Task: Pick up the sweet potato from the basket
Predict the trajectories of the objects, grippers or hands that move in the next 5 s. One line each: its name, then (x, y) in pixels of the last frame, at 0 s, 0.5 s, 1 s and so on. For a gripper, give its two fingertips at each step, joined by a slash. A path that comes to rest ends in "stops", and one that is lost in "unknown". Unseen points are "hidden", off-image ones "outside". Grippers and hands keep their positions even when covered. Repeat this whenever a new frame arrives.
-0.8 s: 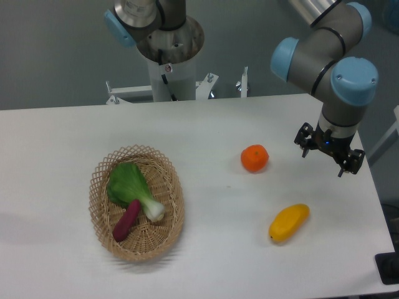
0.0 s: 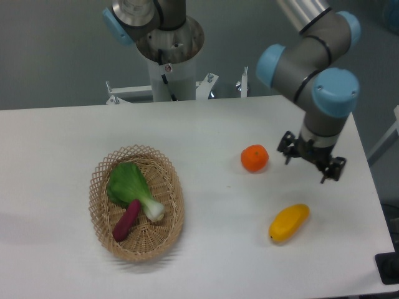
purple sweet potato: (127, 221) (127, 221) (127, 221) (127, 221) (127, 221) (126, 221) (125, 222) (154, 218) (193, 211) (233, 203) (270, 190)
gripper: (326, 180)/(292, 163) (269, 198)/(237, 181) (209, 215)/(176, 199) (173, 217)/(140, 201) (150, 215)/(120, 199) (142, 217)/(120, 207) (129, 217)/(128, 217) (129, 215)/(129, 215) (182, 210)/(182, 210) (235, 199)/(235, 199) (279, 183)/(278, 183)

